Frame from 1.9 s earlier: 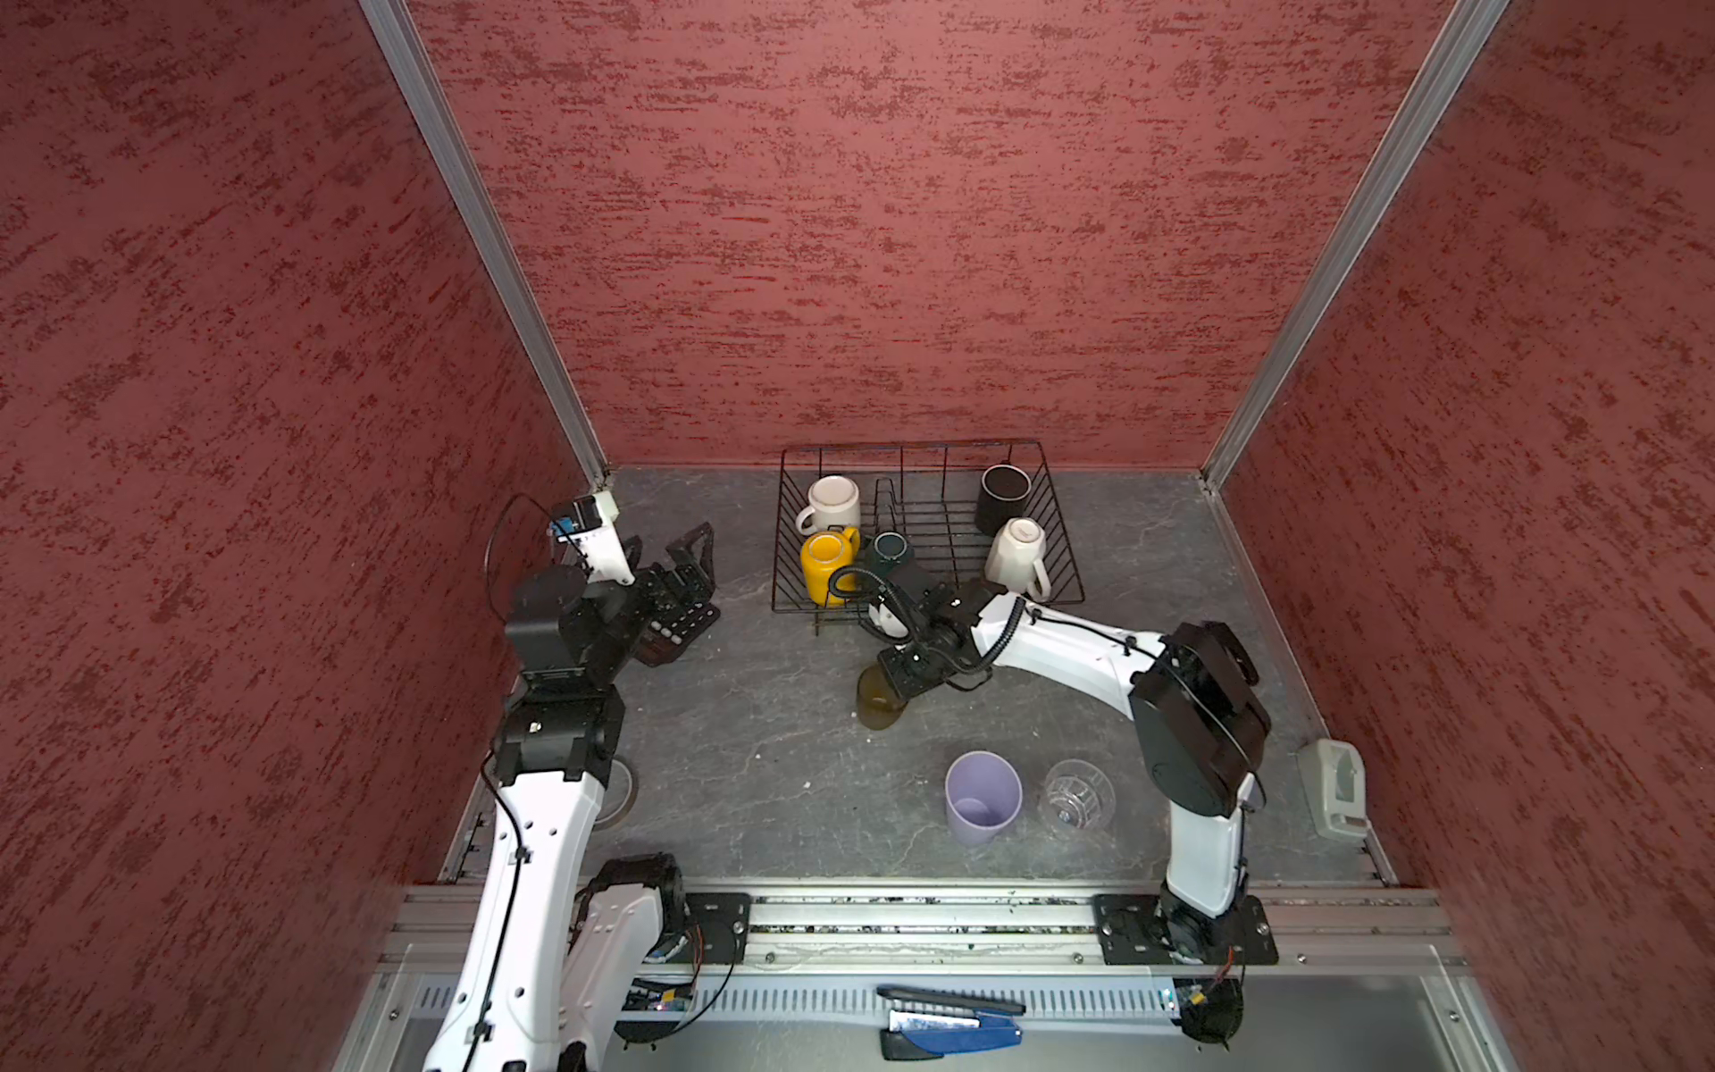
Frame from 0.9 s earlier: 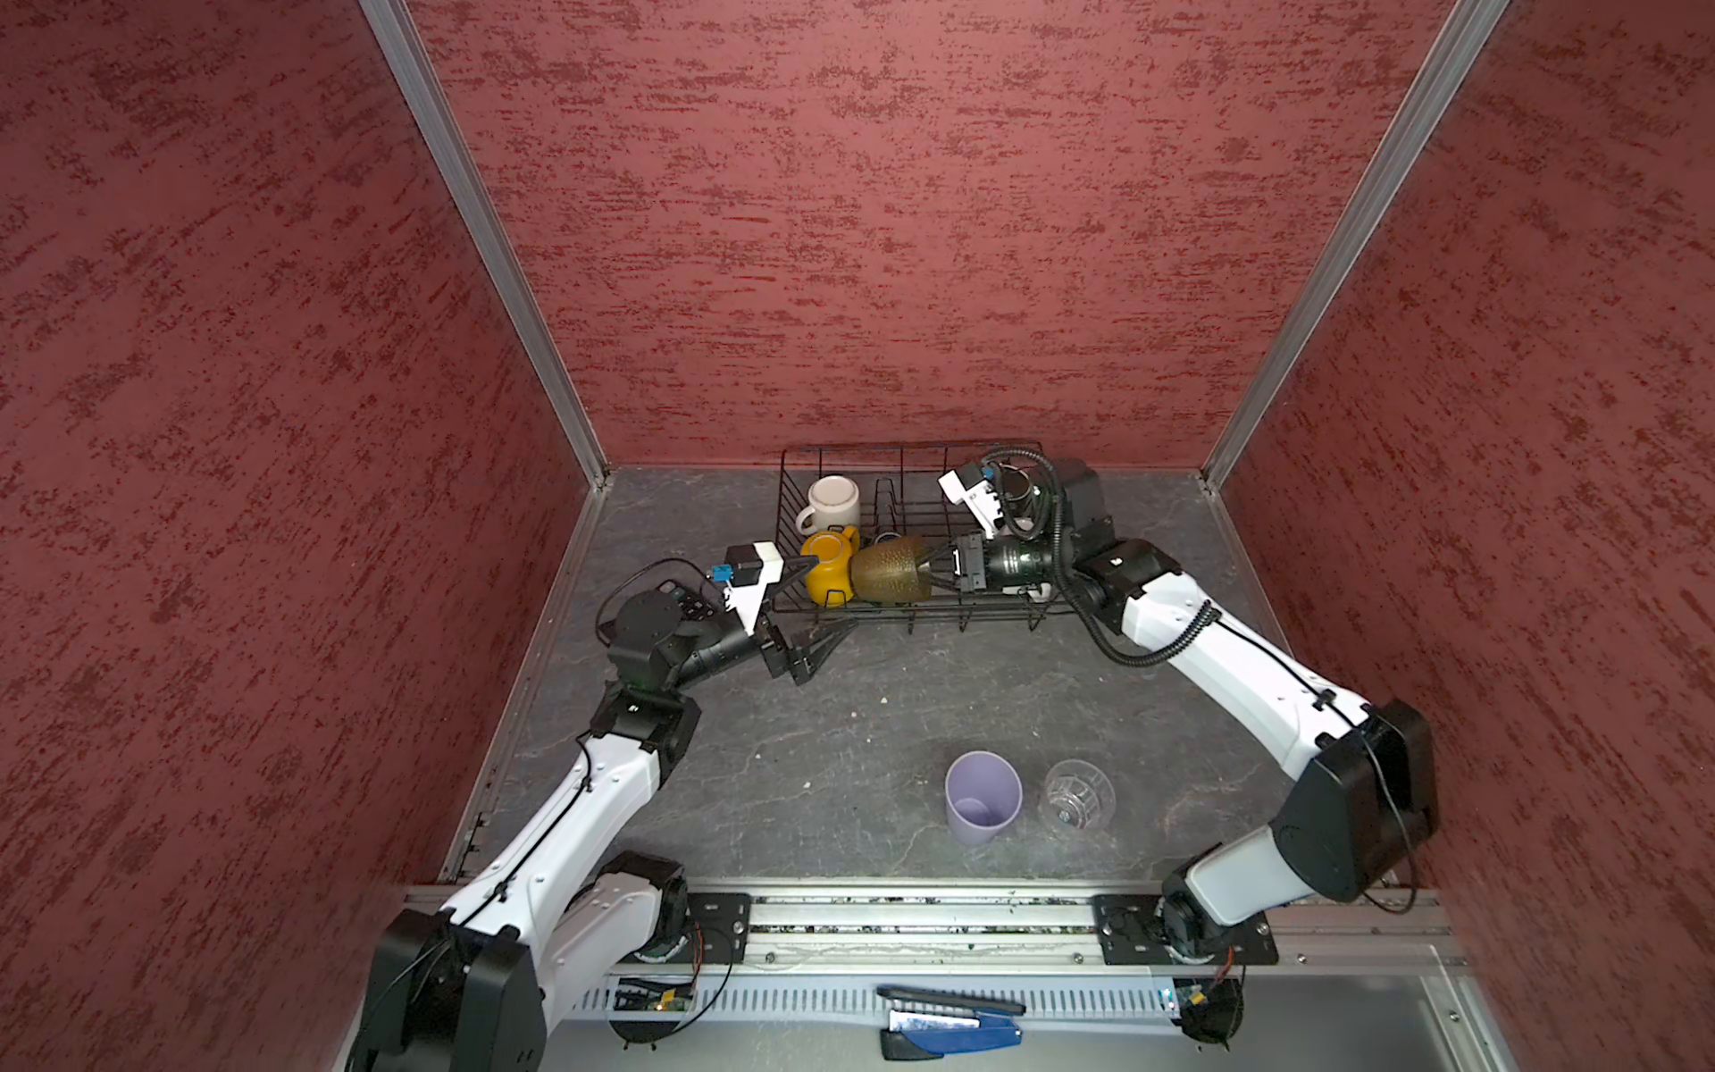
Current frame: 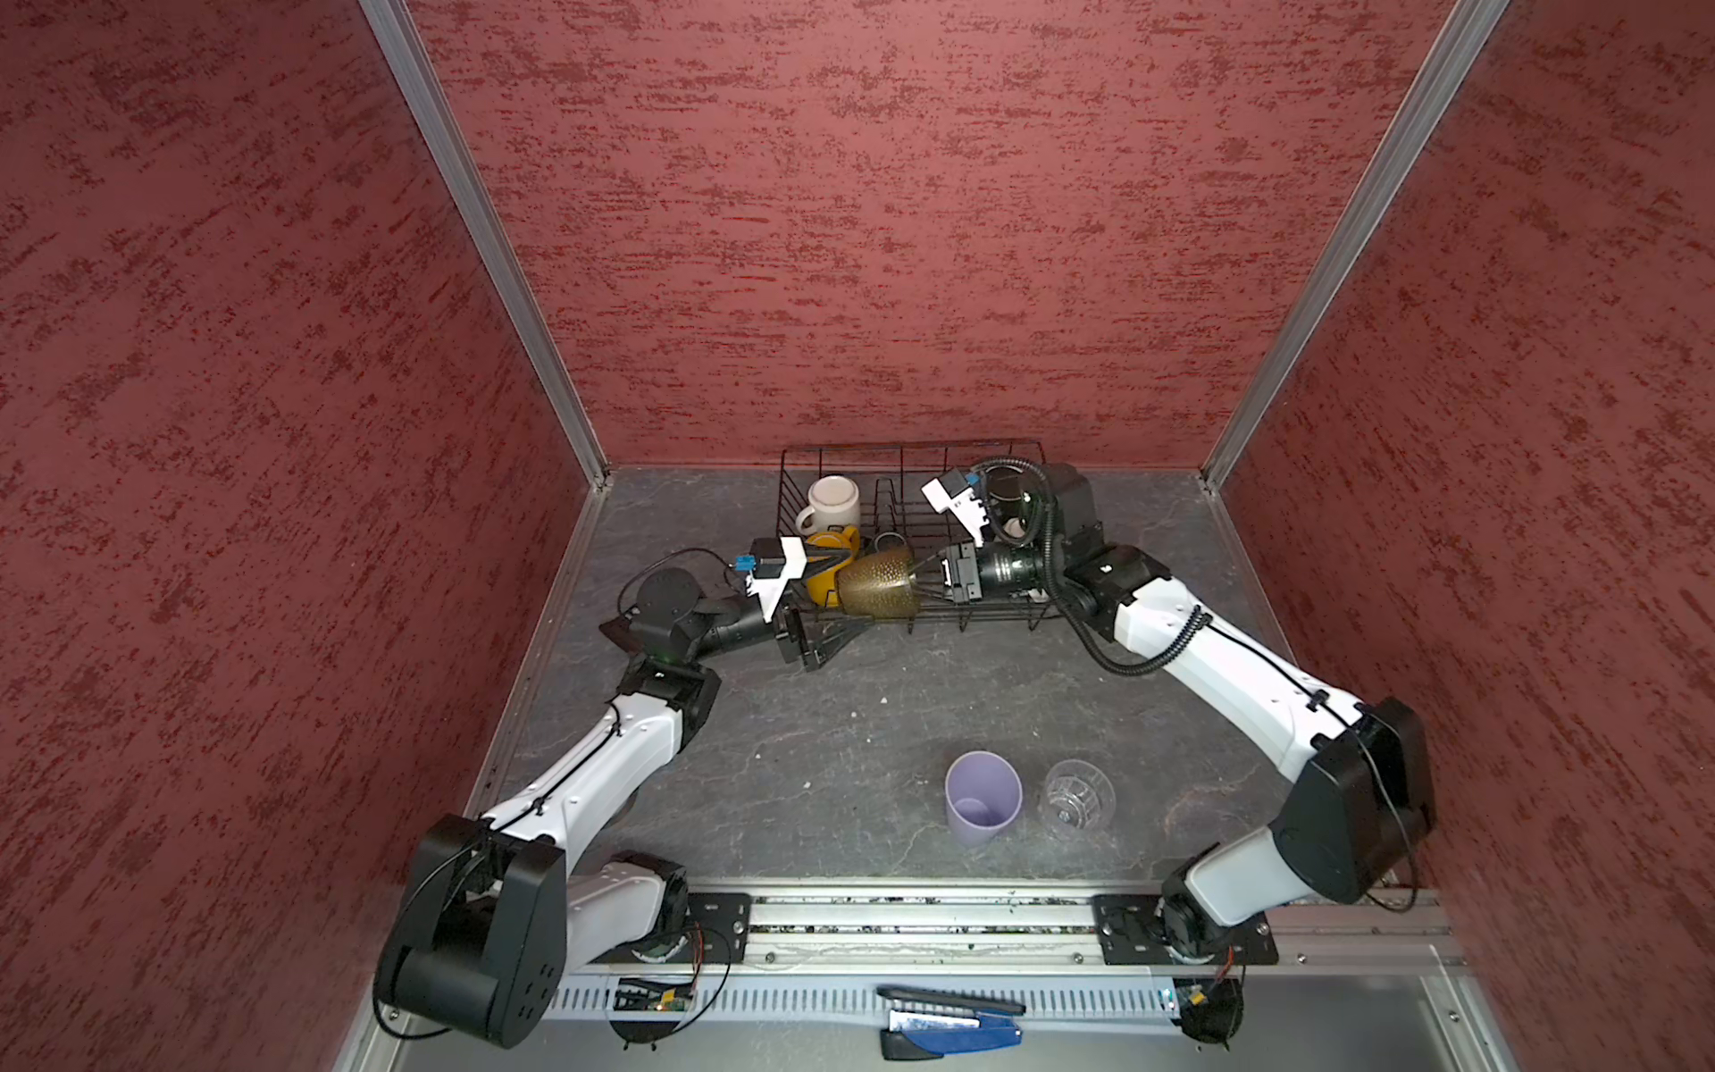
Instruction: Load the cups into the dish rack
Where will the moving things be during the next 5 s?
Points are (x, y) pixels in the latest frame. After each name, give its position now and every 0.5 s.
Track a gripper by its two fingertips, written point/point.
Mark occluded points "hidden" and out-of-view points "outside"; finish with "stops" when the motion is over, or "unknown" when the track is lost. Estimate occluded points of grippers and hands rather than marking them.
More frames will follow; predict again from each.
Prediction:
amber translucent cup: (879, 582) (872, 577) (874, 568) (888, 550) (882, 506) (874, 464) (875, 465) (879, 481) (883, 497) stops
robot's left gripper: (850, 553)/(872, 617) (862, 552)/(878, 615) (871, 550)/(882, 599) (874, 530)/(890, 570) (862, 484)/(888, 513) (850, 457)/(884, 475) (862, 461)/(894, 480) (867, 483)/(896, 506) (851, 477)/(893, 510) (843, 463)/(890, 494) (751, 392)/(815, 398)
robot's right gripper: (889, 586)/(890, 586) (882, 586)/(882, 586) (880, 577)/(881, 578) (885, 570)/(892, 575) (933, 559)/(944, 570) (977, 546)/(991, 560) (989, 557)/(1007, 570) (993, 564)/(1011, 577) (993, 567)/(1011, 581) (1000, 574)/(1024, 582) (999, 689)/(1027, 682)

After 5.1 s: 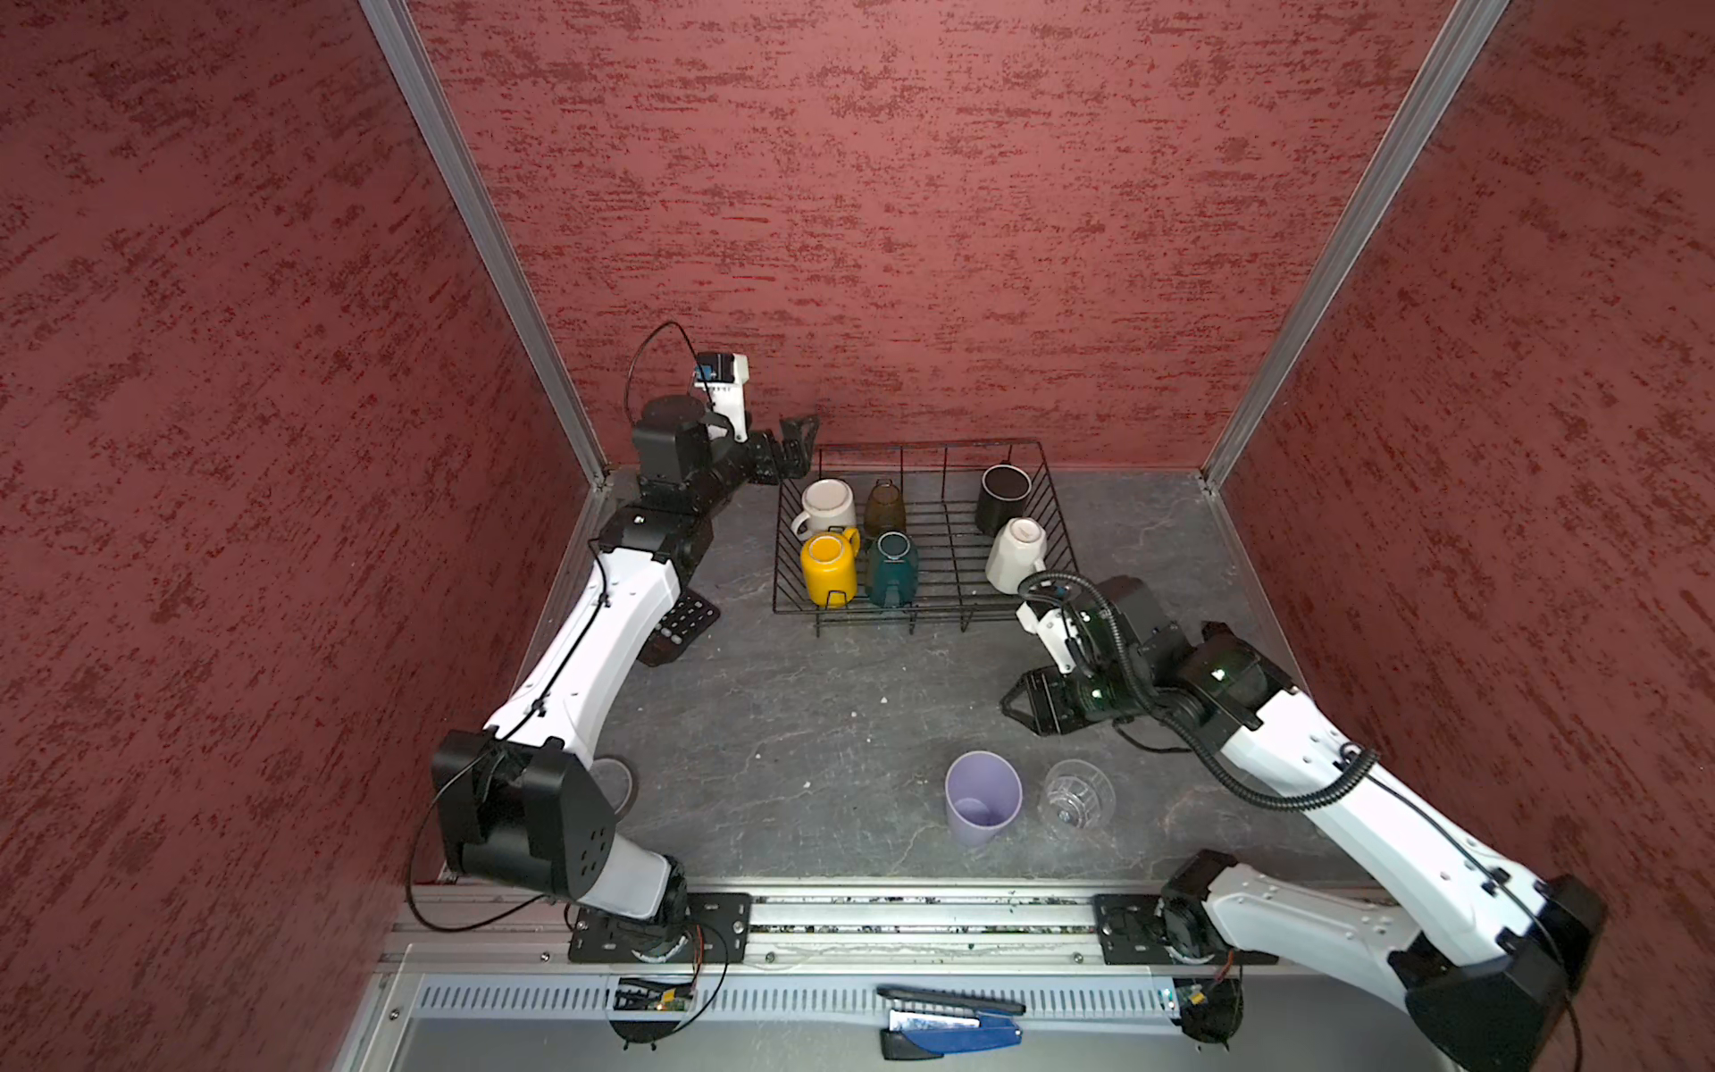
lavender plastic cup: (983, 793) (982, 793) (964, 779) (944, 689) (944, 581) (921, 584) (899, 602) (897, 606) (900, 599) (920, 535) (946, 481)
robot's left gripper: (751, 414)/(814, 418) (728, 475)/(792, 476) (711, 502)/(777, 505) (742, 534)/(799, 558) (828, 566)/(862, 627) (860, 565)/(883, 638) (879, 569)/(893, 649) (896, 572)/(903, 655) (897, 575)/(901, 640) (909, 545)/(918, 601) (927, 451)/(959, 475)
robot's right gripper: (1000, 710)/(1029, 701) (993, 774)/(1018, 761) (987, 780)/(989, 779) (971, 676)/(973, 676) (970, 570)/(971, 570) (926, 596)/(926, 596) (910, 606)/(910, 607) (907, 605)/(907, 605) (906, 604)/(906, 604) (941, 581)/(944, 593) (1012, 562)/(1048, 579)

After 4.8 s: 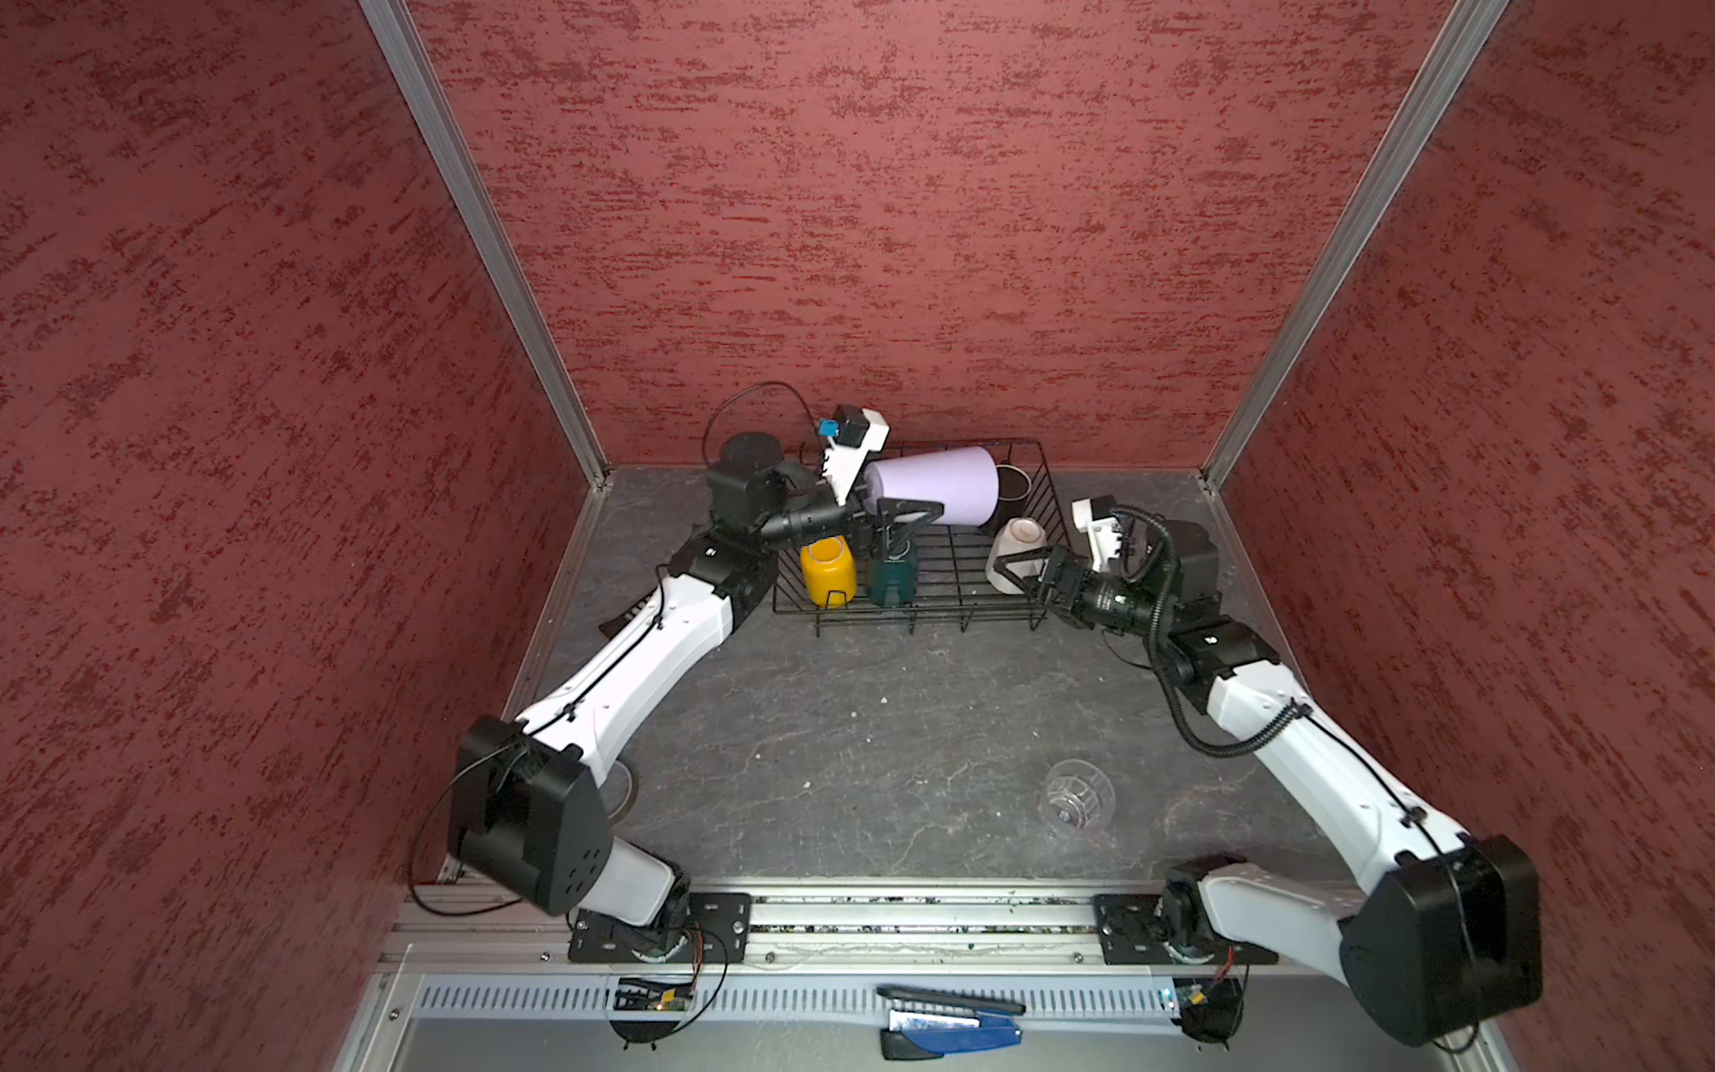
clear glass cup: (1077, 796) (1077, 796) (1077, 796) (1077, 796) (1077, 796) (1077, 796) (1056, 763) (1008, 671) (974, 582) (944, 582) (919, 594)
robot's left gripper: (917, 470)/(940, 509) (935, 456)/(974, 469) (928, 508)/(967, 527) (920, 508)/(970, 536) (915, 483)/(970, 510) (876, 427)/(946, 452) (812, 459)/(885, 484) (815, 539)/(868, 584) (874, 561)/(899, 628) (888, 557)/(907, 626) (900, 560)/(911, 636)
robot's right gripper: (994, 564)/(1019, 583) (1035, 599)/(1083, 614) (1054, 648)/(1105, 660) (1076, 701)/(1129, 712) (1092, 760)/(1133, 766) (1090, 799)/(1123, 803) (1089, 802)/(1092, 803) (1042, 671)/(1044, 672) (990, 583)/(991, 583) (955, 590)/(956, 590) (929, 598)/(929, 598)

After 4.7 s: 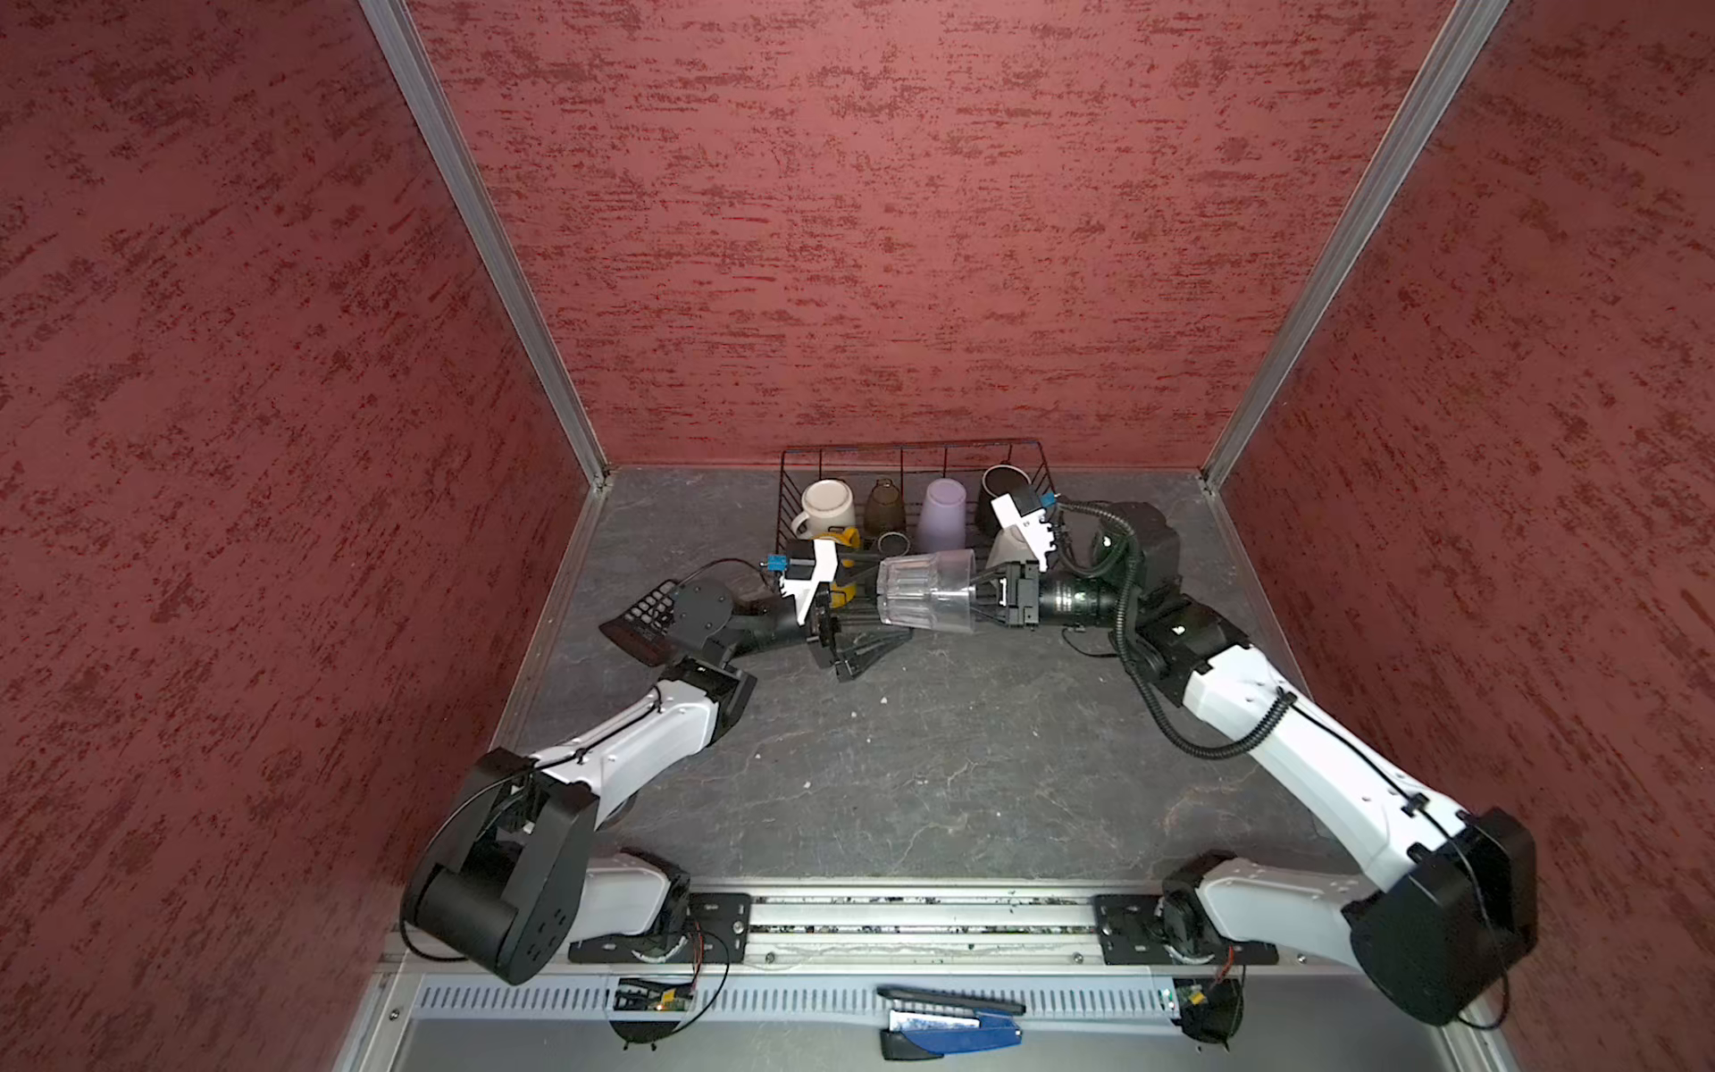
clear glass cup: (927, 592) (911, 596) (902, 599) (905, 592) (919, 566) (934, 533) (960, 536) (962, 561) (959, 575) stops
robot's left gripper: (894, 560)/(909, 633) (905, 562)/(913, 638) (911, 567)/(915, 645) (915, 569)/(917, 626) (918, 557)/(925, 607) (917, 513)/(941, 545) (942, 520)/(978, 544) (941, 541)/(976, 565) (939, 556)/(973, 580) (933, 557)/(980, 589) (923, 519)/(979, 551)
robot's right gripper: (940, 594)/(940, 594) (922, 599)/(922, 600) (911, 604)/(911, 604) (913, 601)/(913, 601) (922, 588)/(926, 594) (1003, 562)/(1022, 578) (1035, 571)/(1067, 590) (1041, 582)/(1076, 601) (1041, 587)/(1077, 606) (1046, 584)/(1084, 605) (1080, 555)/(1127, 573)

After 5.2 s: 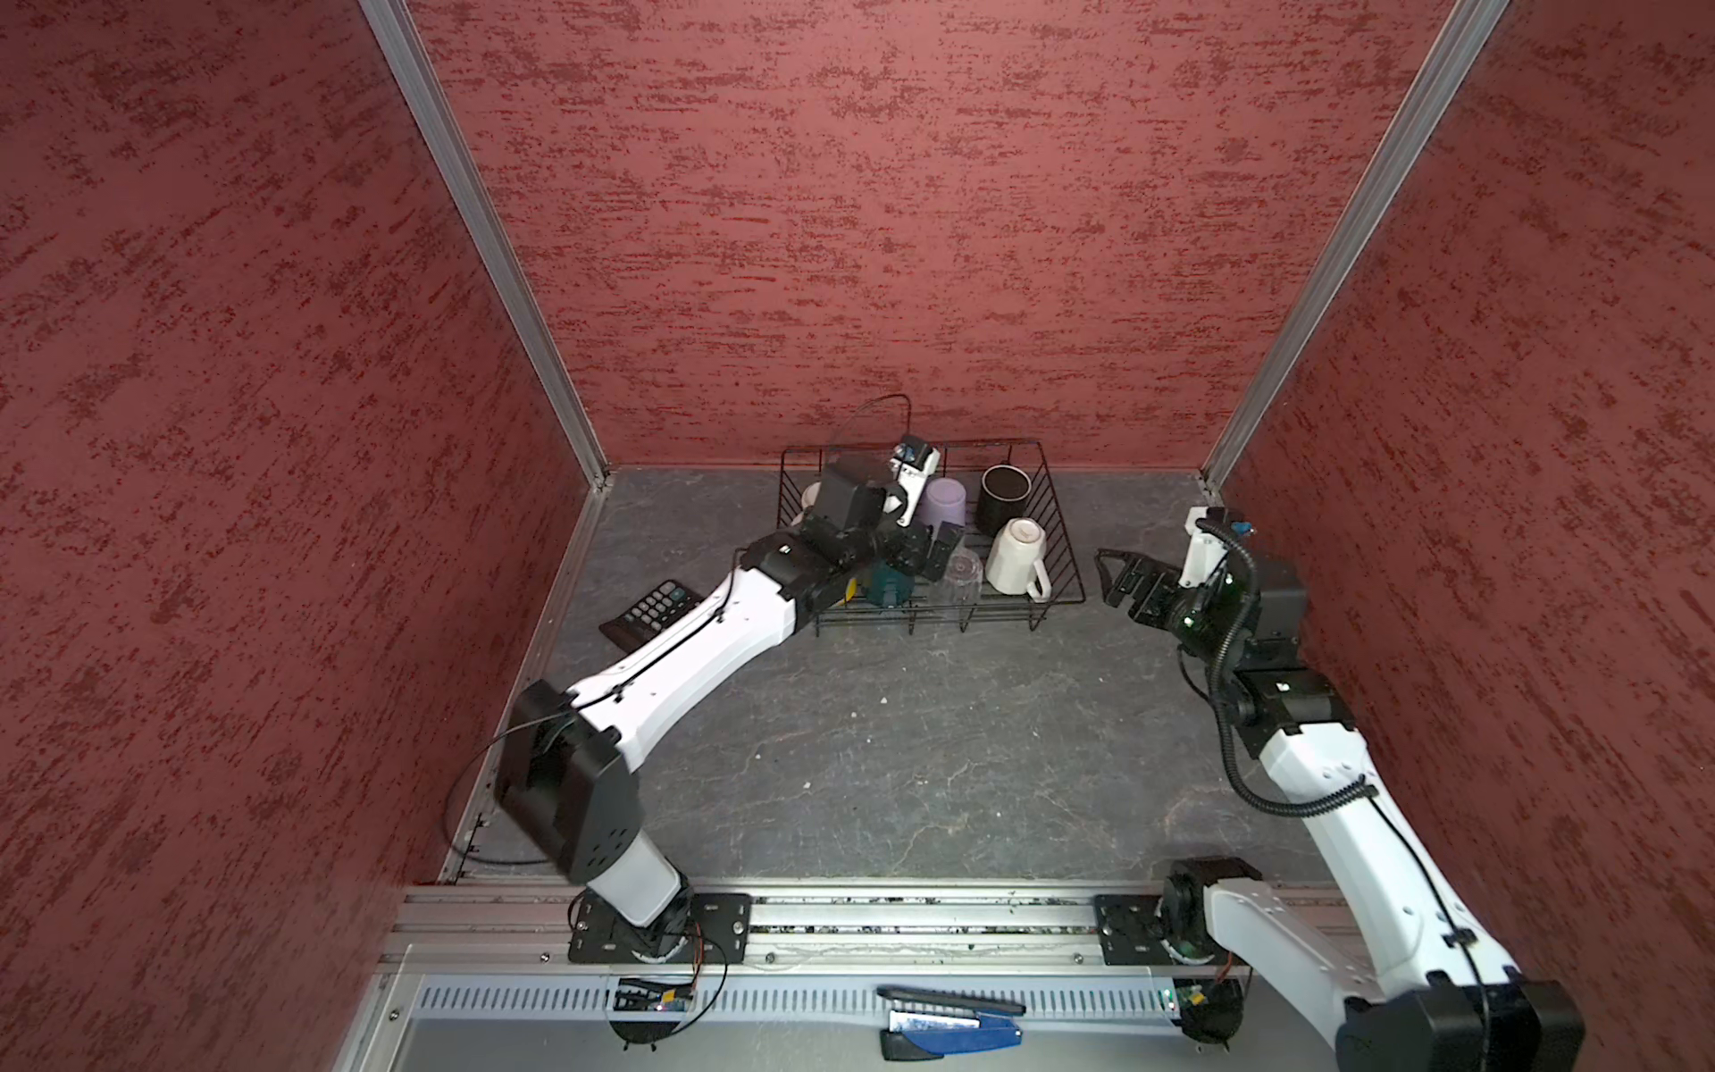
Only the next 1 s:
robot's left gripper: (898, 499)/(959, 531) (700, 573)/(770, 580) (666, 626)/(731, 620)
robot's right gripper: (1099, 554)/(1152, 571) (1125, 605)/(1189, 621) (1121, 606)/(1184, 619)

